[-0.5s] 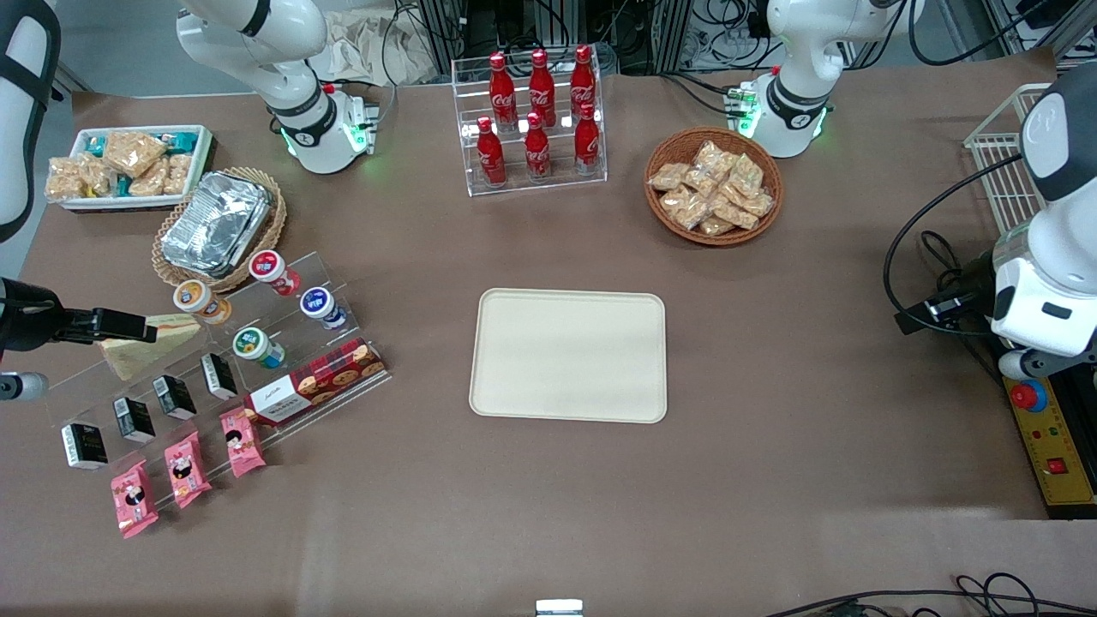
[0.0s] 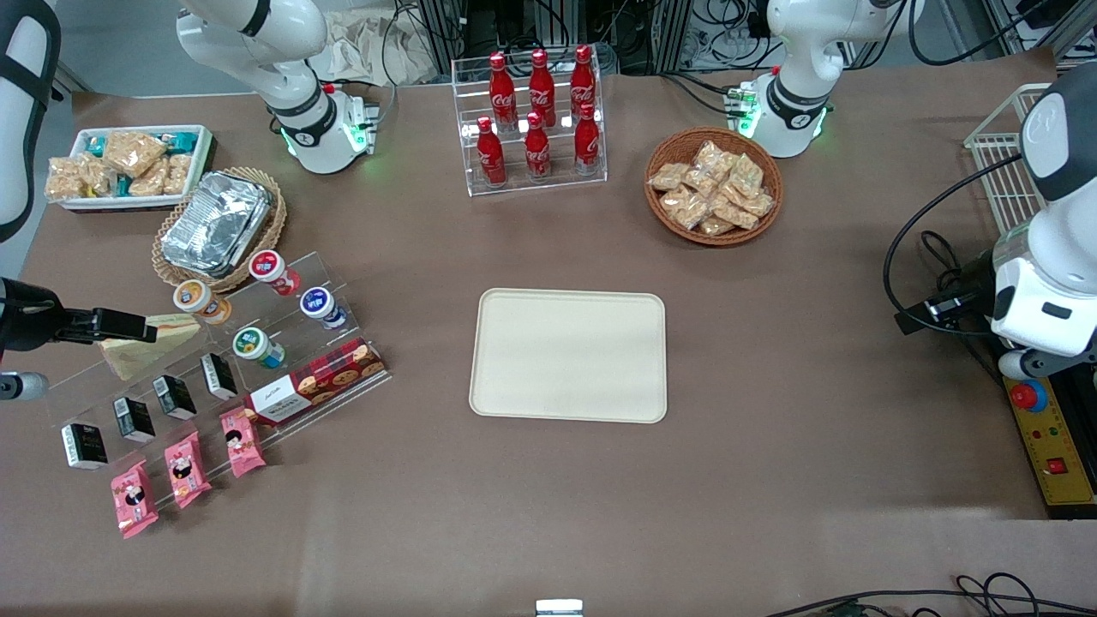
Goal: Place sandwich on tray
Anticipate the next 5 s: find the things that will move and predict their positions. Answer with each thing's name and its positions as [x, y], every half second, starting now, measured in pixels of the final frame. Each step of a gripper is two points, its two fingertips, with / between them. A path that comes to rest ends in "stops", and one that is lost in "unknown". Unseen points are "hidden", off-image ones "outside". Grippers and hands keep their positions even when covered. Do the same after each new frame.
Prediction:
gripper: [98, 337]/[155, 335] [78, 332]/[140, 333] [61, 316]/[124, 319] [49, 304]/[109, 311] [44, 308]/[103, 317] [36, 296]/[88, 318] [58, 308]/[91, 342] [96, 316]/[124, 354] [102, 311]/[128, 349] [116, 322]/[136, 354] [122, 338]/[132, 353]

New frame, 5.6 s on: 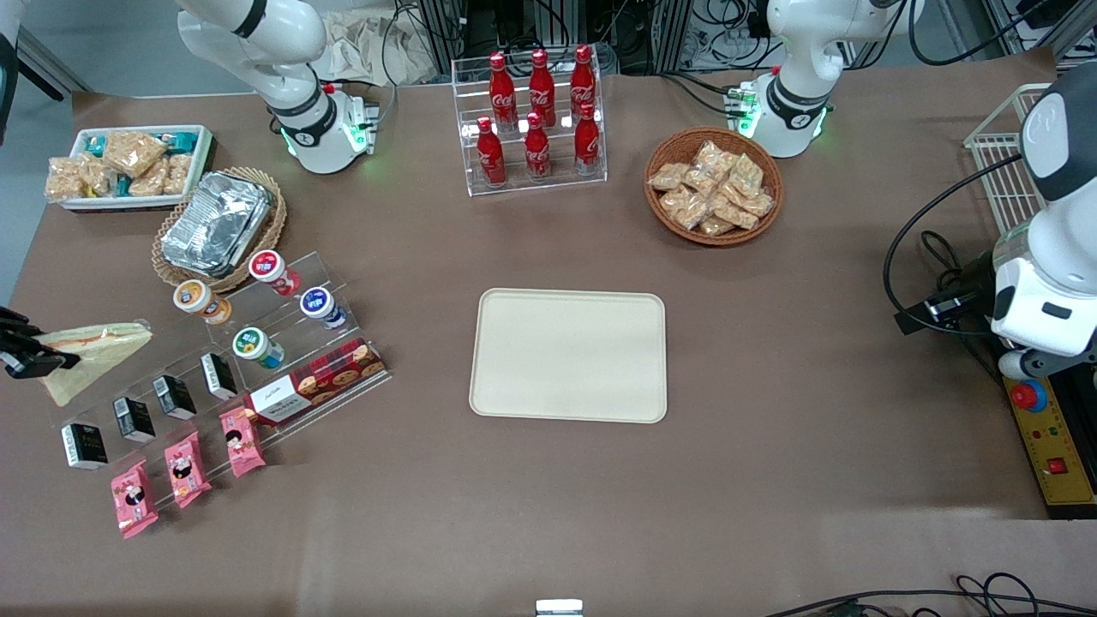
triangular sandwich: [89, 357] [203, 366] [337, 362] [465, 351] [522, 357] [546, 367] [537, 381] stops
gripper: [64, 347]/[77, 363] [160, 371]/[182, 375] [325, 354]/[349, 346] [456, 334]/[477, 320] [528, 344]/[543, 328] [532, 369]/[544, 352] [528, 383]/[542, 363] [522, 381]/[555, 346] [448, 383]/[499, 359] [304, 384]/[364, 368] [154, 359]/[218, 346]

